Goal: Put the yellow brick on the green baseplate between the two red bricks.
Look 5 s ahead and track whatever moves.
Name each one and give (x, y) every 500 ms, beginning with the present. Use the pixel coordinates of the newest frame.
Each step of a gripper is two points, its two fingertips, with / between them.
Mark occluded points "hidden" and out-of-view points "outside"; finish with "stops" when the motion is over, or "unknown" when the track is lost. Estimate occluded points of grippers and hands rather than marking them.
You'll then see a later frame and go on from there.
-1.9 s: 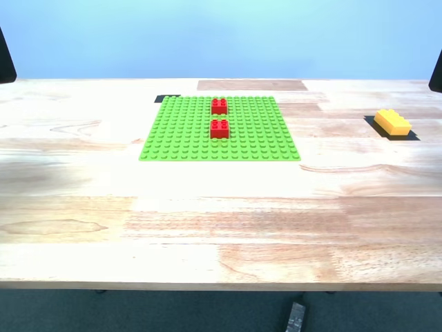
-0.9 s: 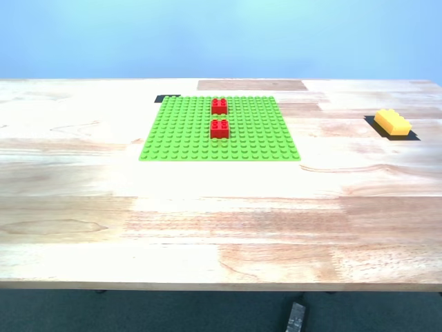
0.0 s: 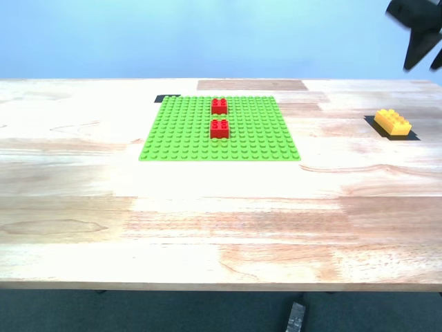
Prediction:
yellow brick: (392, 122) (392, 122) (391, 113) (388, 96) (385, 80) (330, 82) (274, 85) (219, 87) (220, 99) (221, 111) (221, 116)
right gripper: (406, 70)/(432, 69) (391, 98)/(415, 97) (383, 103)/(405, 102) (380, 92)/(399, 90) (378, 82)/(393, 78) (326, 86)/(336, 80) (274, 90)/(279, 83) (222, 94)/(222, 85) (223, 105)/(223, 96) (223, 117)/(223, 106) (224, 123)/(224, 110)

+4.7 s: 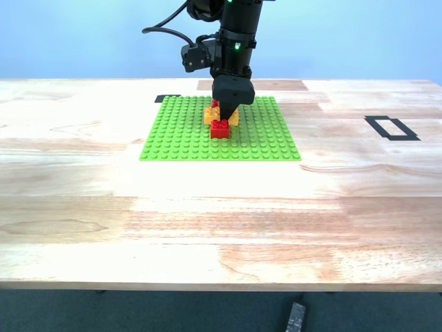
right gripper: (224, 121)/(224, 111) (224, 124)/(224, 109) (217, 102)/(218, 94) (218, 101)/(219, 97) (220, 108)/(220, 106) (218, 110)/(218, 107) (216, 95)/(216, 92) (213, 80)/(214, 77) outside outside outside

